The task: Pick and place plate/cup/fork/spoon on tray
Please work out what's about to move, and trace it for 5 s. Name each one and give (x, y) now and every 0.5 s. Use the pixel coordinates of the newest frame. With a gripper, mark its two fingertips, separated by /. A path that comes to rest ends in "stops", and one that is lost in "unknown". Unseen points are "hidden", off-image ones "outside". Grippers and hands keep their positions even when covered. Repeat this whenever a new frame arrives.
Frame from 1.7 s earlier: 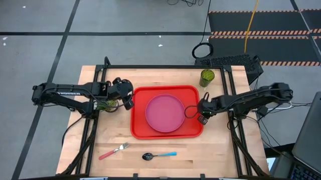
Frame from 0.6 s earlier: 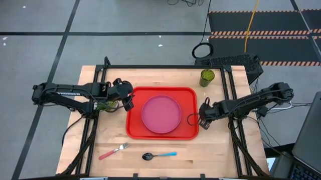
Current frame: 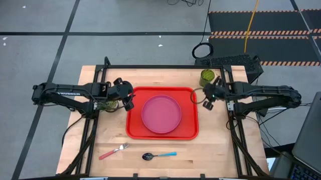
green cup: (207, 78) (207, 78) (207, 78) (207, 78) (207, 78) (207, 78) (207, 78) (207, 78) hidden (192, 89) (190, 90)
robot's right gripper: (204, 94)/(205, 92) (202, 82)/(203, 80) (203, 80)/(204, 78) (203, 80)/(205, 77) (202, 82)/(204, 78) (202, 81)/(203, 79) (202, 82)/(203, 81) (205, 83)/(205, 83) (198, 83)/(198, 83) (191, 93)/(191, 93) (186, 96)/(186, 96)

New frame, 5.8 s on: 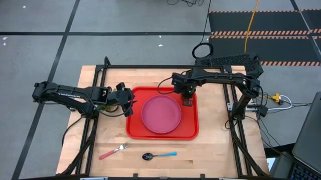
robot's left gripper: (135, 96)/(137, 101) (135, 99)/(136, 104) (135, 100)/(136, 105) (135, 100)/(136, 104) (131, 100)/(133, 105) (134, 107)/(134, 112) (140, 111)/(139, 116) (139, 110)/(139, 114) (141, 108)/(140, 112) (140, 109)/(139, 114) (142, 109)/(142, 113)
robot's right gripper: (186, 96)/(186, 96) (186, 97)/(186, 97) (186, 99)/(186, 98) (185, 99)/(185, 97) (186, 93)/(187, 90) (194, 88)/(196, 85) (196, 90)/(197, 87) stops

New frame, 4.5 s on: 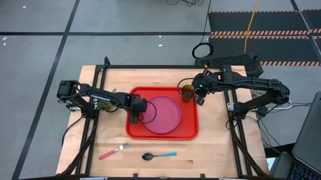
robot's left gripper: (140, 109)/(139, 114) (142, 109)/(142, 113) (144, 109)/(143, 113) (145, 108)/(145, 113) (138, 109)/(138, 113) (136, 108)/(136, 113) (123, 120)/(124, 124) (114, 140)/(116, 145) (113, 147)/(116, 152) (117, 145)/(119, 149) (116, 146)/(119, 151)
robot's right gripper: (194, 91)/(196, 88) (194, 91)/(196, 88) (192, 90)/(193, 86) (189, 89)/(191, 85) (189, 88)/(191, 85) (186, 90)/(187, 86) (184, 89)/(185, 85) (181, 88)/(181, 84) (180, 91)/(180, 87) (178, 94)/(179, 90) (178, 97)/(179, 93)

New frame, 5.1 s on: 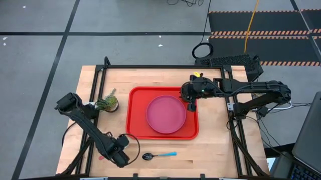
fork with pink handle: (114, 151) (114, 151) (114, 151) (114, 151) (114, 151) (114, 151) (113, 150) (113, 150) (116, 150) (114, 145) (124, 132)
robot's left gripper: (114, 148)/(117, 152) (113, 148)/(115, 152) (114, 148)/(116, 152) (114, 148)/(115, 152) (113, 148)/(115, 153) (113, 148)/(115, 152) (114, 147)/(116, 151) (115, 148)/(116, 149) (118, 148)/(119, 148) (117, 143)/(118, 143) (128, 131)/(128, 131)

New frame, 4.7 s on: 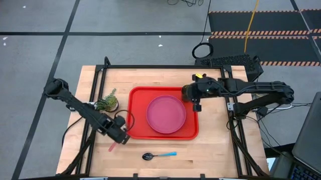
fork with pink handle: (118, 138) (127, 129) (132, 118) (133, 113) stops
robot's left gripper: (120, 135)/(121, 136) (130, 127)/(131, 127) (134, 114)/(135, 115) (134, 110)/(135, 110) (133, 111)/(134, 111) (133, 109)/(134, 109) (136, 111)/(137, 111) stops

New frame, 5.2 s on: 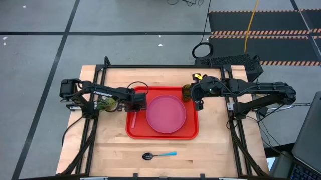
robot's left gripper: (134, 111)/(137, 111) (133, 111)/(136, 111) (133, 110)/(136, 110) (132, 109)/(136, 109) (133, 109)/(136, 109) (134, 108)/(138, 108) (144, 96)/(147, 98) (157, 91)/(159, 95) (162, 98)/(162, 103) (148, 91)/(148, 95) (134, 90)/(134, 95)
robot's right gripper: (183, 94)/(183, 90) (183, 94)/(183, 90) (183, 94)/(183, 90) (183, 94)/(183, 90) (182, 94)/(182, 90) (182, 94)/(182, 90) (178, 91)/(178, 87) (175, 86)/(176, 82) (174, 94)/(175, 90) (170, 109)/(171, 105) (163, 118)/(163, 114)

